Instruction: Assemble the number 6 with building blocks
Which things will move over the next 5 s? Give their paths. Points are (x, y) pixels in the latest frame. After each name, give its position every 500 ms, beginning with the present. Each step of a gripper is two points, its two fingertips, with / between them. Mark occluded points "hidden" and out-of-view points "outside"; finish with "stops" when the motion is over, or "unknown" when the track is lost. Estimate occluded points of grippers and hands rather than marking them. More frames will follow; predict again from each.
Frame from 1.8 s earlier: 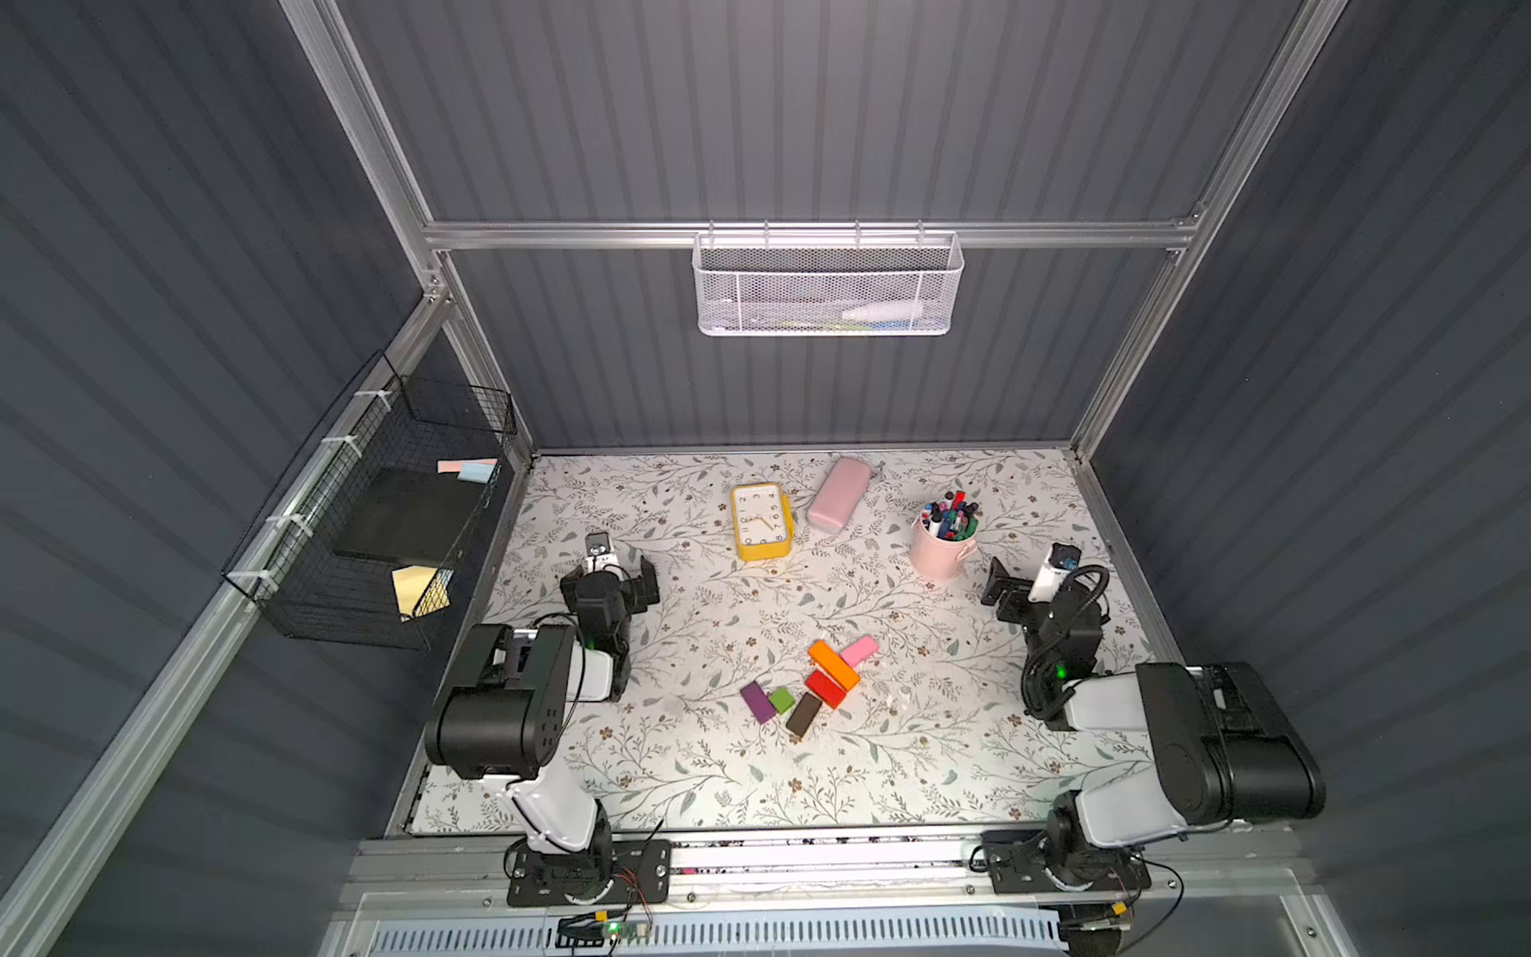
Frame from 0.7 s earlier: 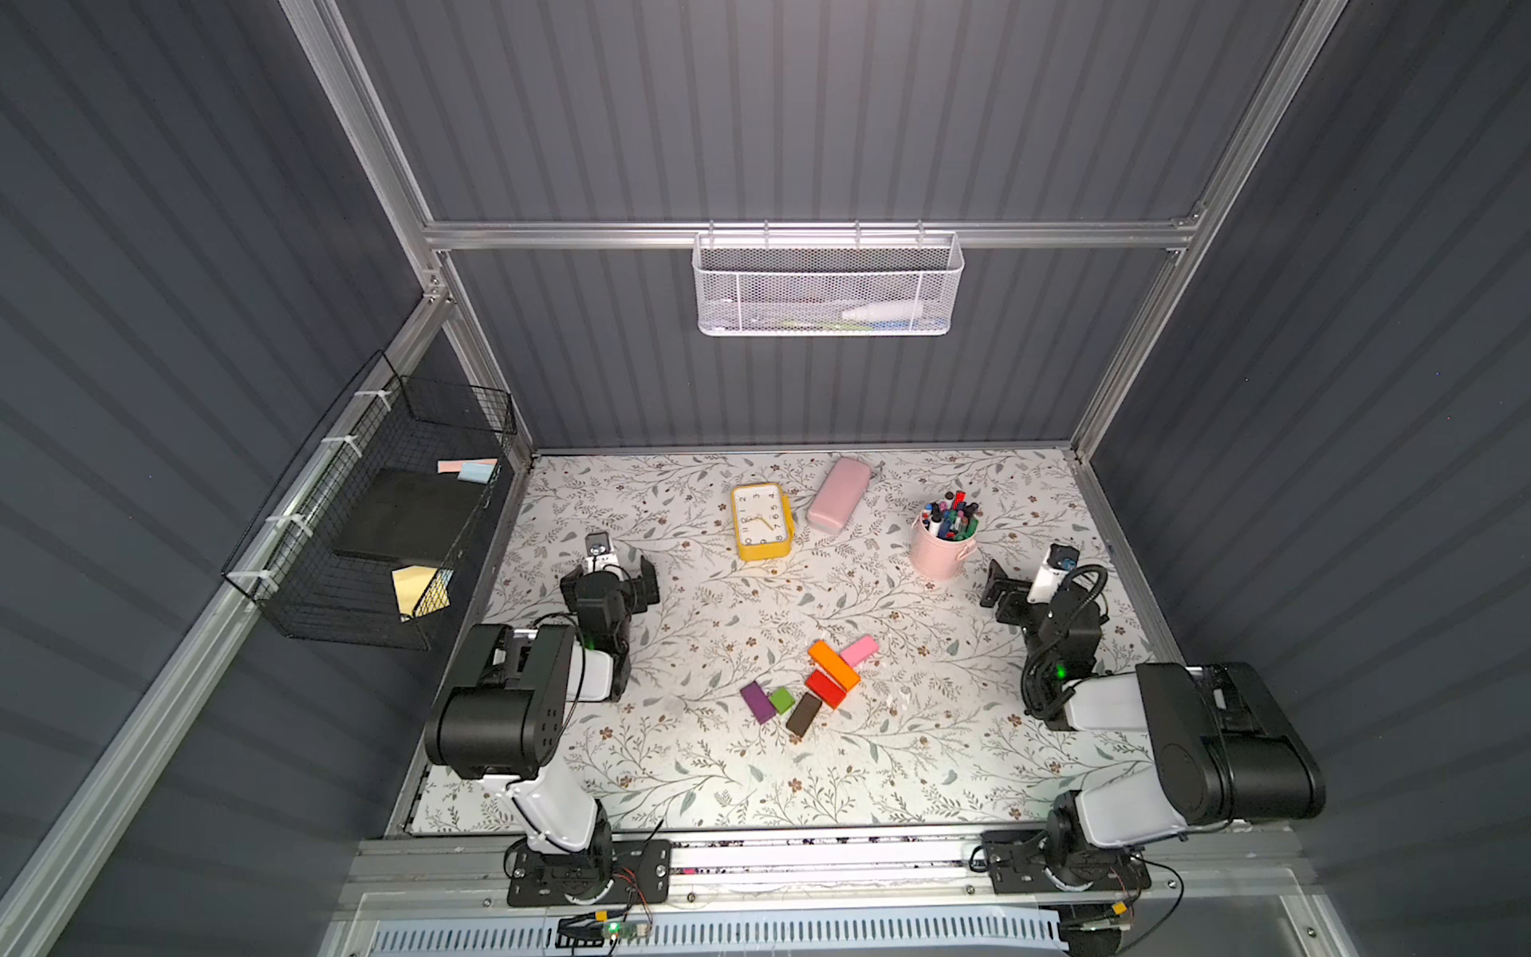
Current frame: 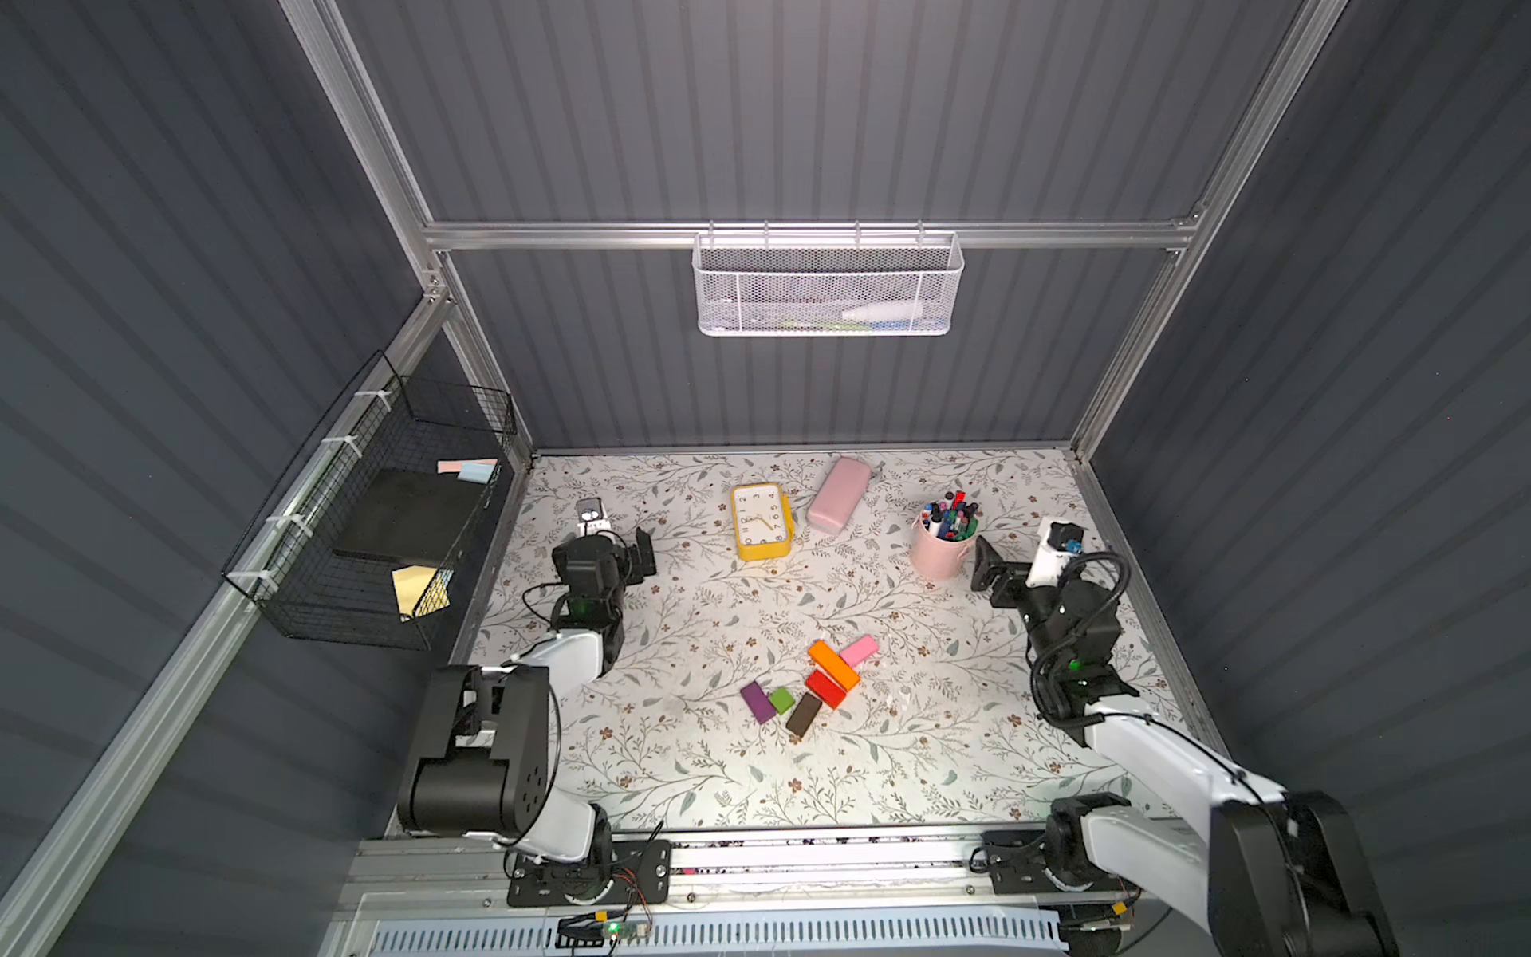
robot's left gripper: (579, 538)/(637, 529) (579, 486)/(633, 460) (607, 519)/(662, 494) (636, 544)/(693, 524) (640, 544)/(696, 524) (643, 550)/(699, 531) stops
robot's right gripper: (979, 539)/(1038, 540) (976, 492)/(1004, 501) (847, 559)/(902, 556) (845, 625)/(895, 615) (844, 643)/(891, 628) (837, 655)/(885, 638) (834, 650)/(882, 634) (836, 650)/(885, 635) (846, 658)/(892, 644) stops

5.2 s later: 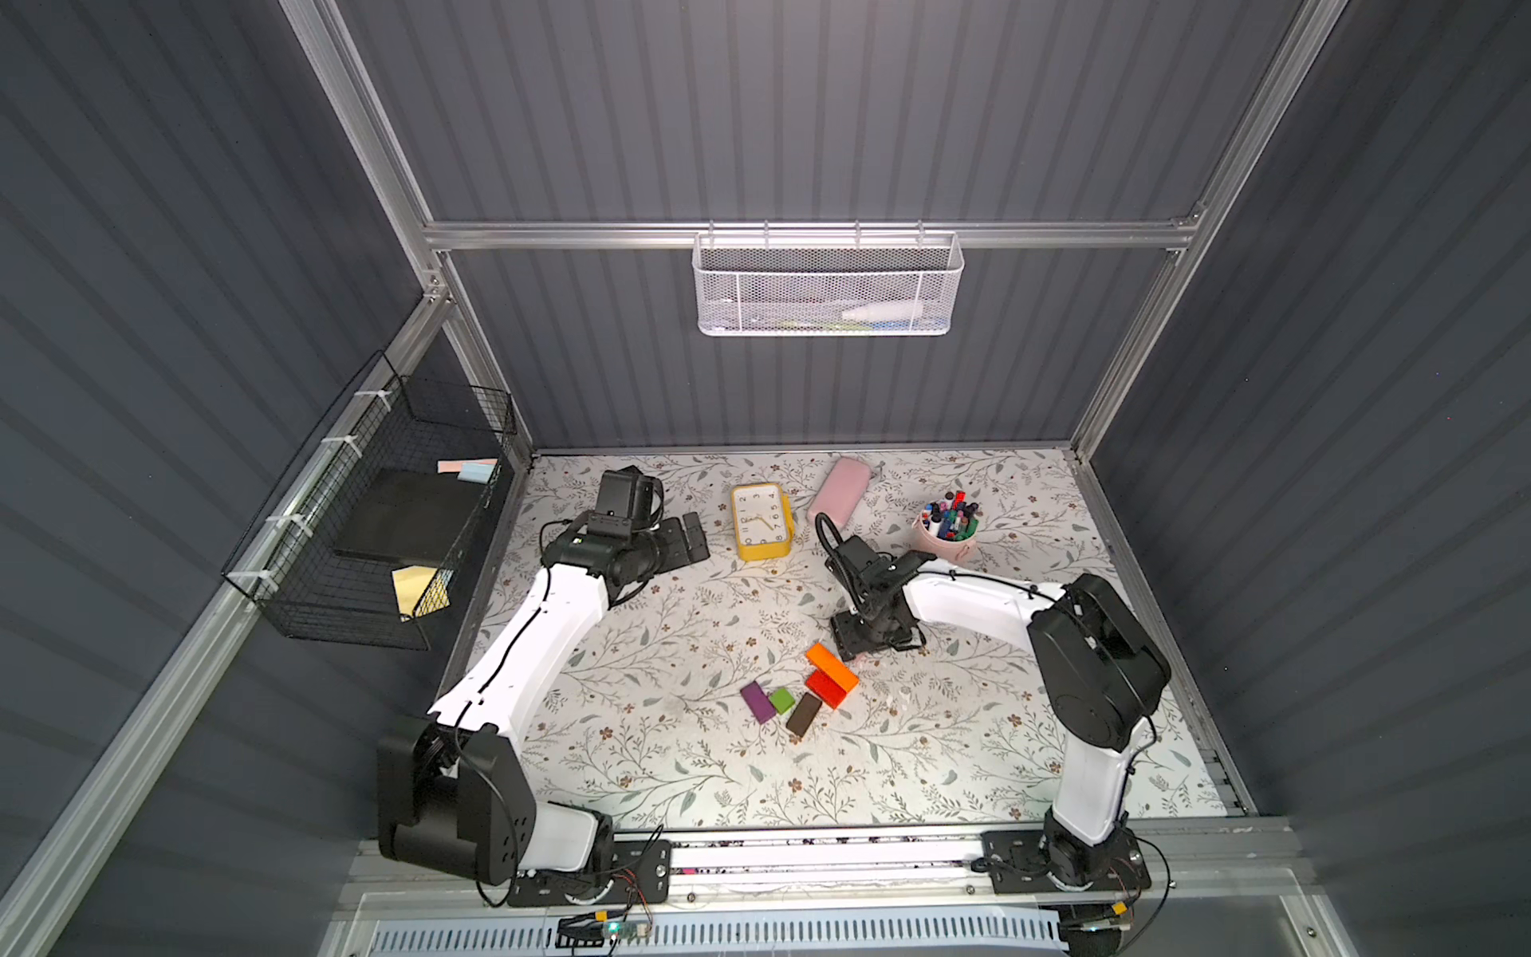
robot's right gripper: (841, 651)/(876, 640) (817, 597)/(855, 602) (833, 588)/(869, 599) (830, 596)/(866, 607) (824, 594)/(864, 606) (835, 600)/(877, 610) (834, 618)/(878, 621) (822, 659)/(863, 656) (809, 669)/(859, 673) (796, 671)/(845, 692) (796, 680)/(842, 703)

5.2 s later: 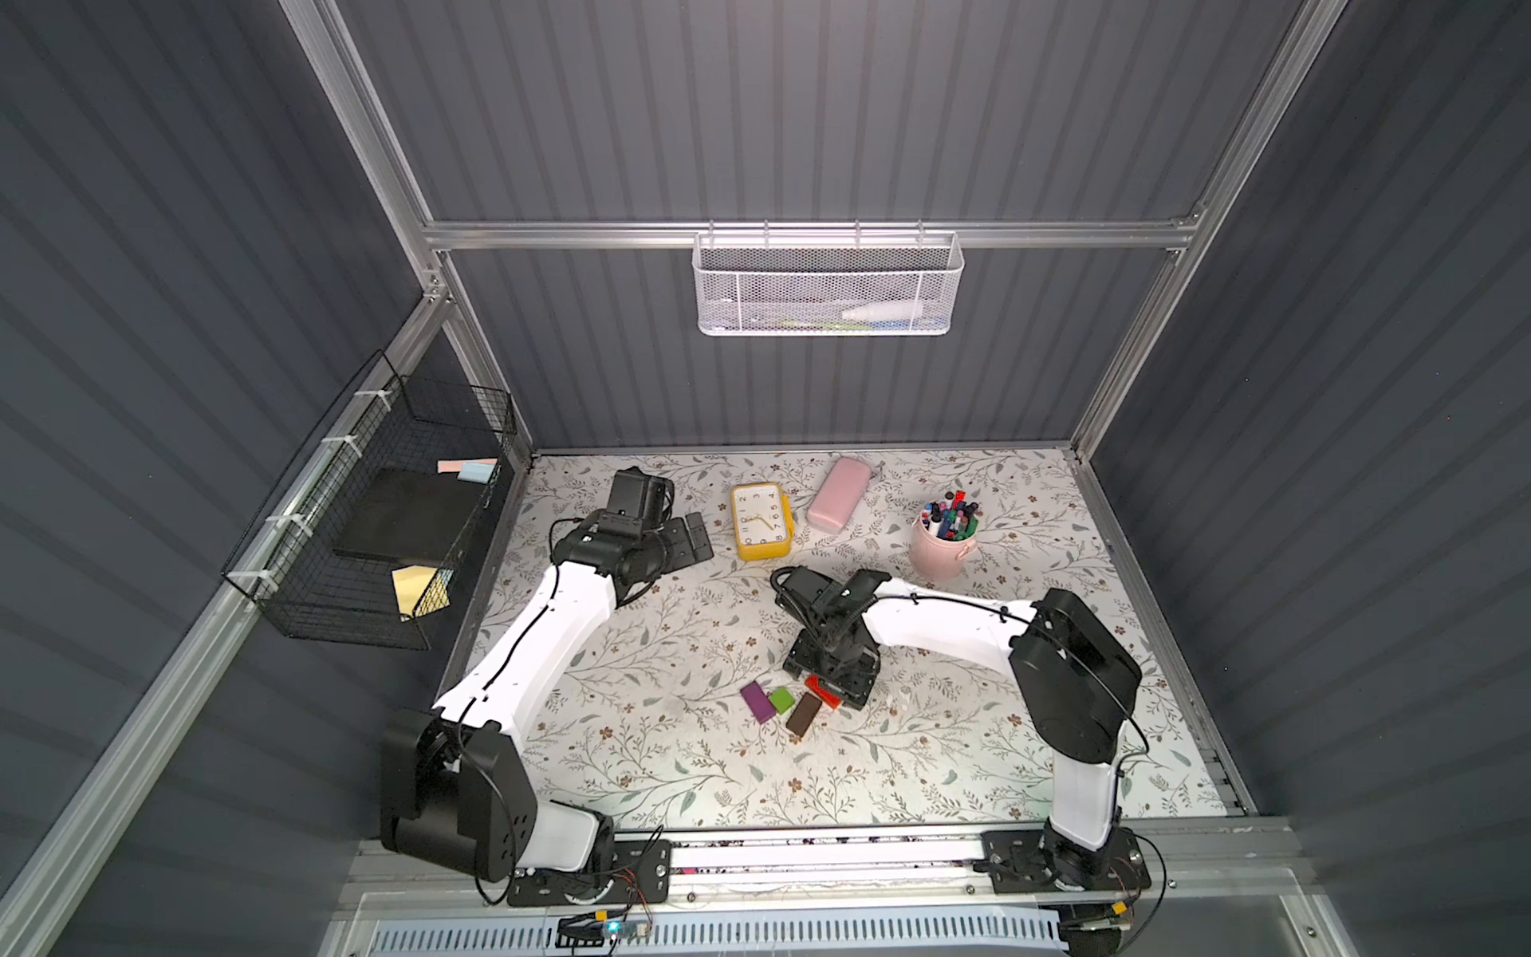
red block: (825, 687) (825, 687) (818, 676) (811, 665) (806, 651) hidden hidden hidden hidden hidden hidden
robot's right gripper: (798, 678)/(843, 703) (802, 683)/(845, 707) (807, 684)/(842, 704) (803, 685)/(838, 702) (791, 626)/(821, 653) (799, 591)/(820, 622) (805, 590)/(824, 621) (804, 608)/(822, 639) stops

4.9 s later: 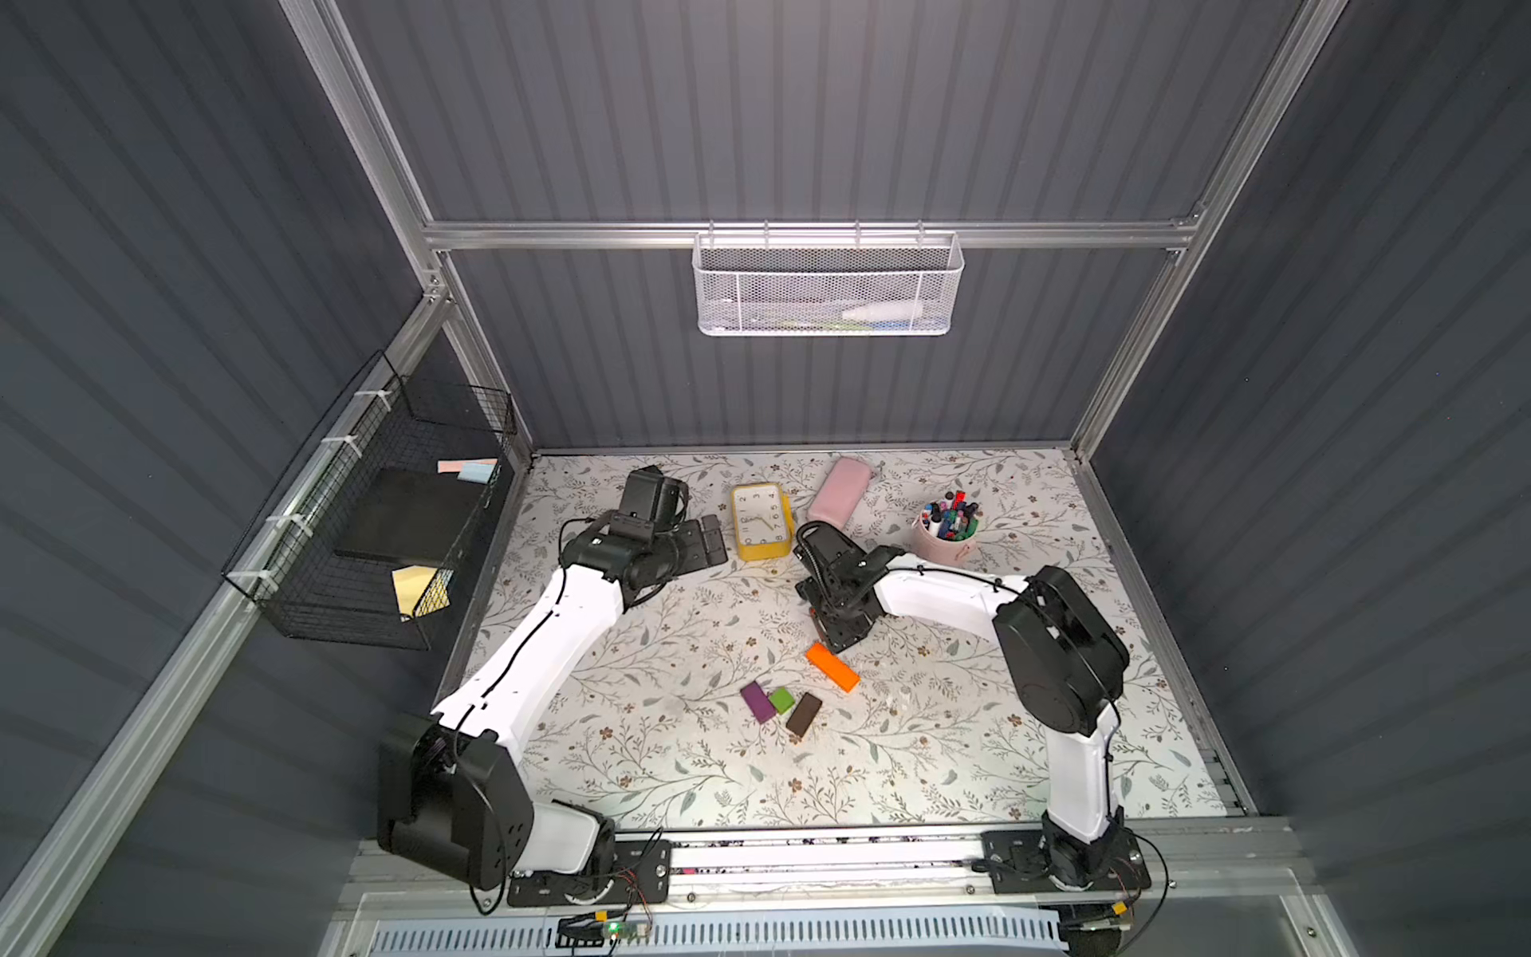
robot's left gripper: (663, 553)/(720, 538) (668, 554)/(723, 535) (753, 589)/(796, 559) (796, 595)/(829, 558) (812, 605)/(843, 566) stops
robot's right gripper: (808, 600)/(829, 640) (817, 567)/(844, 606) (891, 549)/(925, 575) (866, 574)/(895, 585) (855, 599)/(883, 608) (850, 601)/(877, 611) (850, 597)/(878, 606) (850, 596)/(877, 605) (851, 595)/(878, 604) (847, 577)/(874, 585) (850, 581)/(878, 589)

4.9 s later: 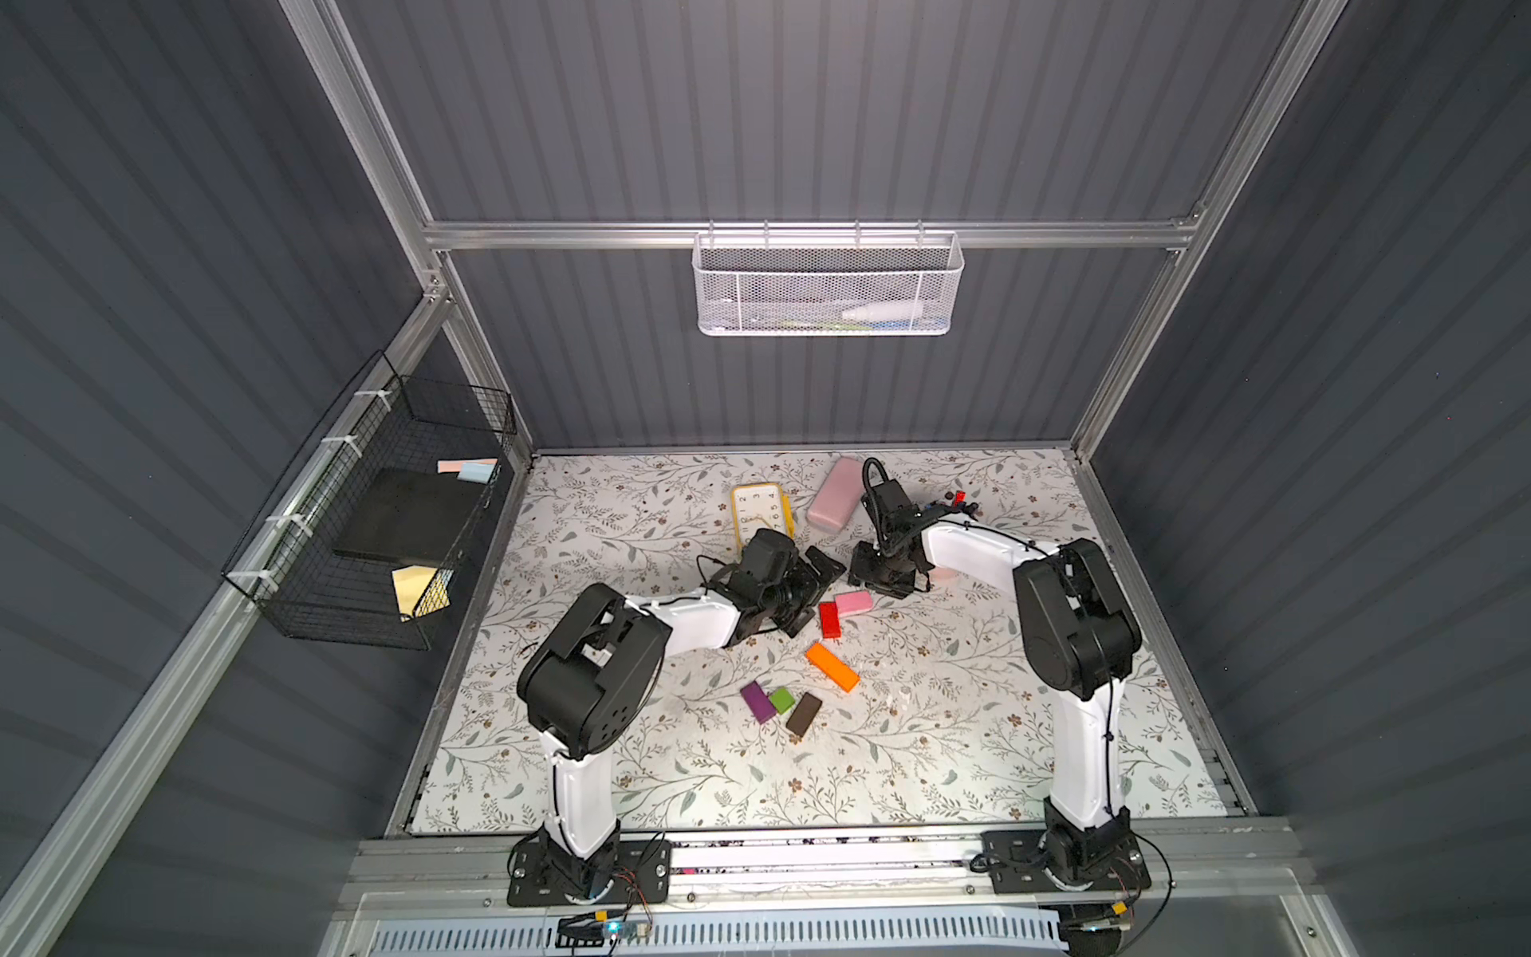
robot's left gripper: (818, 606)/(846, 566) (821, 603)/(848, 563) (818, 611)/(845, 570) (817, 613)/(845, 572) (818, 614)/(845, 573) (818, 614)/(845, 573) (819, 614)/(846, 573) (824, 606)/(849, 564) (818, 609)/(845, 567) (787, 591)/(817, 549) (724, 593)/(752, 547)
robot's right gripper: (849, 582)/(876, 590) (851, 582)/(879, 590) (849, 583)/(877, 589) (849, 586)/(877, 590) (851, 592)/(880, 594) (852, 593)/(880, 596) (848, 591)/(876, 599) (844, 591)/(872, 600) (851, 592)/(878, 601) (864, 569)/(894, 576) (808, 621)/(838, 620)

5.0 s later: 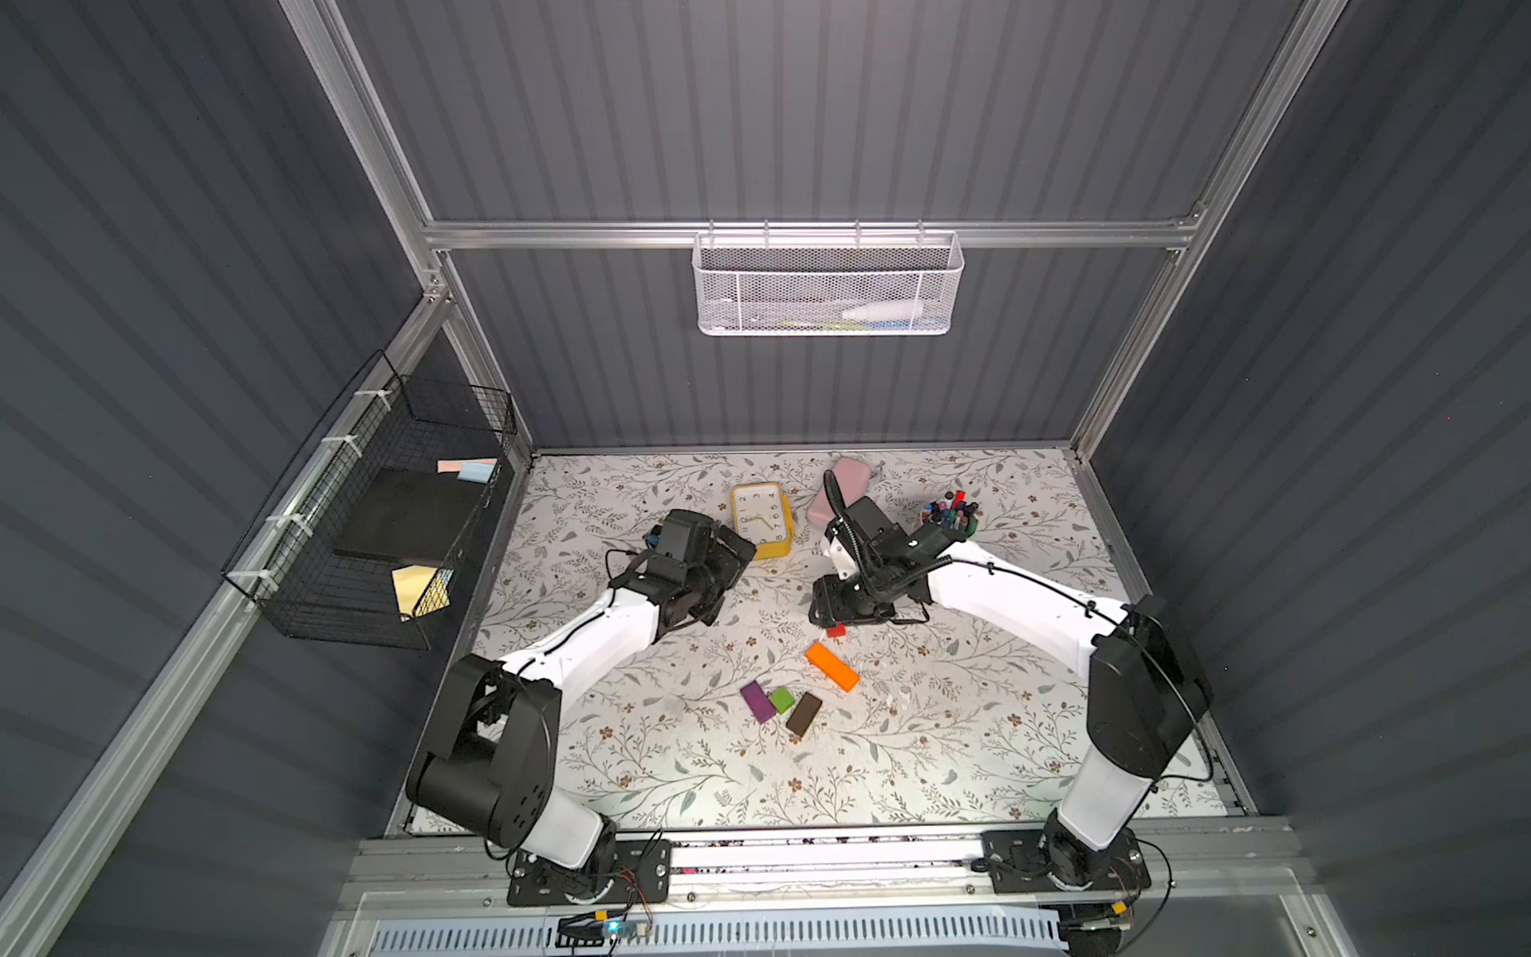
brown block: (804, 713) (804, 713) (804, 713) (804, 713) (806, 714) (809, 715) hidden hidden (873, 652) stops
robot's left gripper: (725, 591)/(754, 545) (690, 605)/(722, 559) (693, 611)/(728, 568) (697, 612)/(733, 570) (697, 609)/(733, 567) (697, 609)/(733, 567) (697, 606)/(732, 564) (696, 599)/(731, 557) stops
robot's right gripper: (810, 619)/(841, 617) (784, 683)/(822, 689) (785, 714)/(821, 726) (789, 717)/(823, 729) (785, 715)/(819, 726) (799, 717)/(819, 722) (810, 677)/(832, 679) (855, 656)/(876, 657) (865, 660)/(885, 659) (863, 668)/(883, 666) (850, 669)/(871, 667)

